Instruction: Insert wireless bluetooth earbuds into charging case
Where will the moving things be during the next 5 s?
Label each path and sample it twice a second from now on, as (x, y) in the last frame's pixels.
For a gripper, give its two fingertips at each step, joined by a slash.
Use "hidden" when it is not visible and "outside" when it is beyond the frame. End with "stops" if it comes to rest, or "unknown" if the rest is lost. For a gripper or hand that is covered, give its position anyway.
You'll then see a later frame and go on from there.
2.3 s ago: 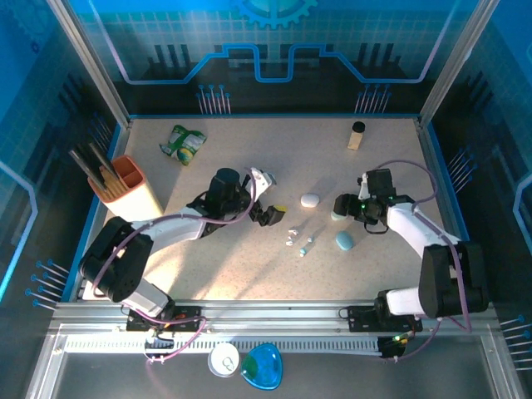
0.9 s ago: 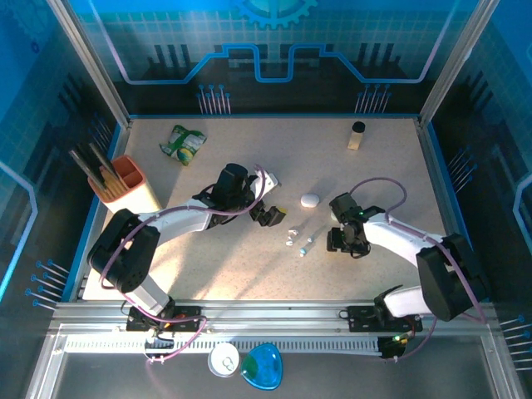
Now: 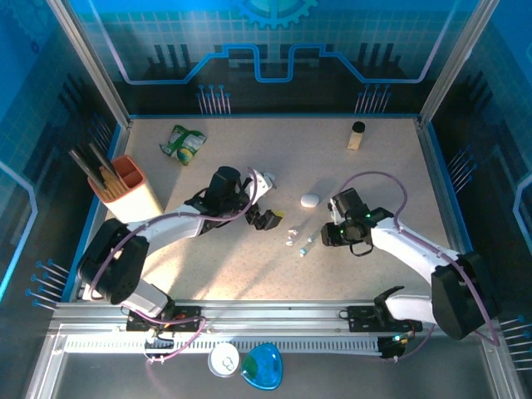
light blue charging case: hidden hidden (280, 227) (279, 228) (280, 224) (278, 209) (275, 198) (273, 193) stops
robot's left gripper: (270, 190)/(283, 214) (273, 205)/(275, 233) (280, 221)/(277, 241) (279, 231)/(277, 240) (281, 223)/(279, 232) (279, 215)/(278, 224) (273, 193)/(274, 202) stops
robot's right gripper: (328, 237)/(338, 237) (299, 230)/(305, 223) (283, 234)/(285, 225) (283, 238)/(284, 229) (285, 229)/(293, 211) (296, 207)/(310, 191) (318, 207)/(335, 208) (306, 240)/(317, 243) (300, 245)/(308, 248) (300, 249)/(307, 251) (301, 250)/(305, 251)

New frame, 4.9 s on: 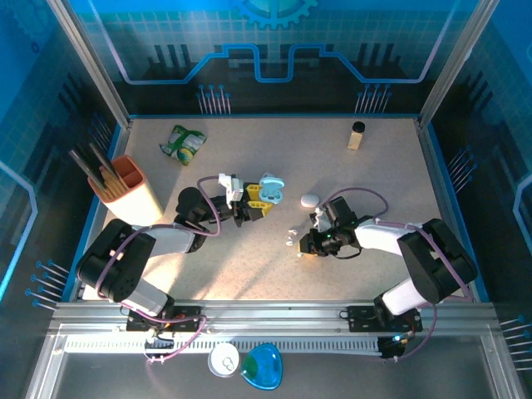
light blue charging case: (271, 190) (272, 191) (273, 193) (282, 193) (290, 193) (295, 194) (293, 193) (287, 192) (282, 190) stops
light blue earbud: (301, 253) (310, 240) hidden hidden hidden hidden hidden hidden (286, 195) stops
robot's left gripper: (271, 192)/(273, 201) (272, 193)/(273, 202) (272, 195)/(274, 204) (277, 196)/(280, 205) (291, 195)/(296, 203) (293, 193)/(298, 202) (293, 194)/(298, 202) (292, 194)/(298, 202) (280, 193)/(286, 200) stops
robot's right gripper: (301, 250)/(305, 251) (315, 238)/(319, 238) (355, 235)/(358, 235) (352, 228)/(355, 228) (323, 200)/(326, 201) (301, 192)/(304, 192) (294, 194)/(297, 194) (290, 195)/(304, 195) (322, 212)/(335, 216) (316, 236)/(320, 238) (312, 239)/(317, 241)

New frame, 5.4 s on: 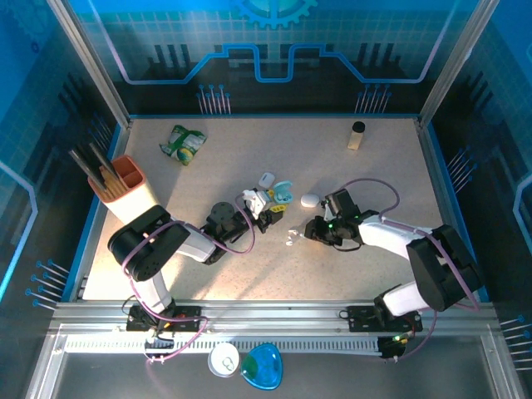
light blue charging case: (283, 192) (282, 193) (282, 195) (283, 203) (283, 211) (283, 214) (283, 213) (283, 211) (285, 209) stops
light blue earbud: (287, 197) (286, 198) (286, 200) (286, 209) (287, 218) (286, 221) (285, 220) (286, 218) (288, 215) (289, 215) hidden
robot's left gripper: (281, 194)/(286, 202) (280, 195)/(286, 202) (279, 196)/(285, 204) (277, 199)/(282, 207) (280, 215)/(284, 223) (281, 217)/(285, 226) (282, 216)/(286, 224) (282, 214)/(286, 222) (283, 208)/(287, 217) (285, 210)/(288, 218) (283, 206)/(287, 214)
robot's right gripper: (308, 234)/(315, 237) (303, 231)/(310, 234) (304, 231)/(308, 232) (313, 219)/(317, 219) (307, 206)/(311, 204) (295, 208)/(298, 205) (291, 214)/(294, 211) (289, 213)/(292, 210) (288, 207)/(301, 199) (287, 188)/(298, 186) (290, 196)/(306, 194)

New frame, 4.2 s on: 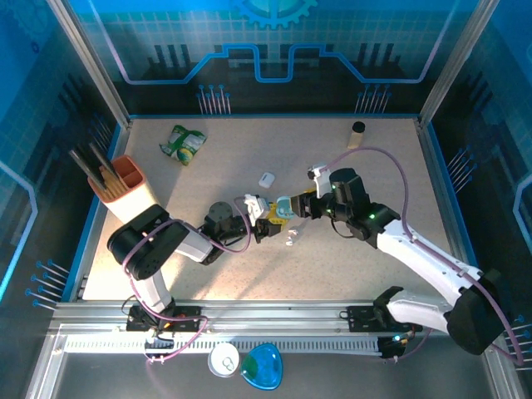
light blue charging case: (285, 208) (285, 209) (286, 204) (287, 198) (288, 197) (288, 196) (295, 203) (315, 220) (335, 237) stops
robot's left gripper: (284, 210)/(288, 218) (284, 210)/(288, 218) (285, 202)/(289, 210) (285, 196)/(289, 204) (287, 196)/(291, 204) (288, 195)/(292, 204) (284, 189)/(295, 212) (270, 185)/(286, 207) (269, 170)/(289, 188) (261, 170)/(280, 184) (259, 171)/(276, 181)
robot's right gripper: (293, 197)/(307, 193) (287, 193)/(299, 191) (299, 191)/(317, 193) (297, 194)/(308, 204) (292, 191)/(297, 203) (292, 192)/(293, 197) (299, 194)/(300, 199) (329, 226)/(332, 230) (337, 229)/(350, 238) (342, 218)/(359, 227) (341, 218)/(358, 226)

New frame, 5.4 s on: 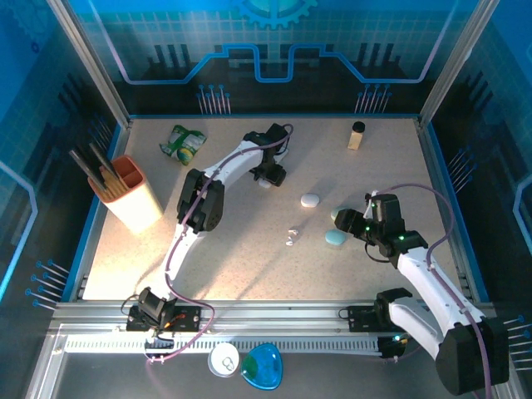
white rectangular charging case: (267, 180) (264, 184) (272, 176) (287, 158) (300, 152) (304, 157) stops
robot's left gripper: (263, 172)/(277, 180) (265, 174)/(275, 180) (270, 165)/(281, 167) (289, 152)/(294, 149) (301, 142)/(301, 140) (309, 146)/(309, 145) (306, 147)/(307, 148) (305, 145)/(306, 151) stops
robot's right gripper: (341, 217)/(358, 225) (334, 218)/(350, 225) (323, 199)/(336, 206) (311, 175)/(320, 181) (307, 157)/(307, 168) (307, 152)/(303, 163) (309, 150)/(304, 161) (311, 150)/(306, 158) (312, 149)/(306, 158) (310, 150)/(303, 160) (311, 151)/(309, 155)

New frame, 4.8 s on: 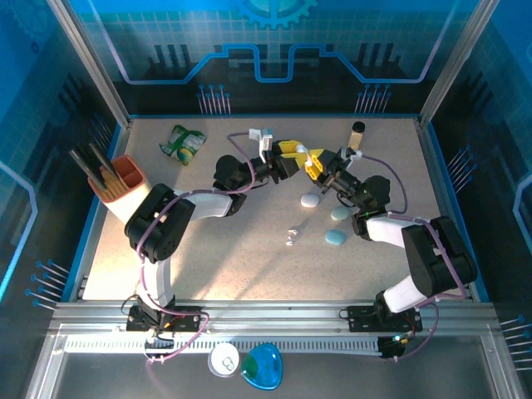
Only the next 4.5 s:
white rectangular charging case: (305, 155) (303, 158) (299, 165) (295, 175) (290, 180) (286, 183) (282, 185) (282, 183) (285, 189) (287, 191)
robot's left gripper: (303, 145)/(307, 154) (302, 145)/(306, 157) (290, 153)/(299, 167) (262, 168)/(271, 166) (275, 191)/(279, 184) (283, 190)/(284, 187) (283, 189)/(285, 189) (283, 184)/(284, 188) (286, 189)/(288, 195) (289, 191)/(290, 197)
robot's right gripper: (311, 151)/(307, 157) (311, 152)/(308, 156) (307, 161)/(305, 164) (303, 169)/(302, 172) (288, 181)/(289, 183) (286, 180)/(287, 181) (289, 174)/(293, 181) (299, 175)/(309, 174) (290, 186)/(306, 176) (288, 191)/(306, 177)

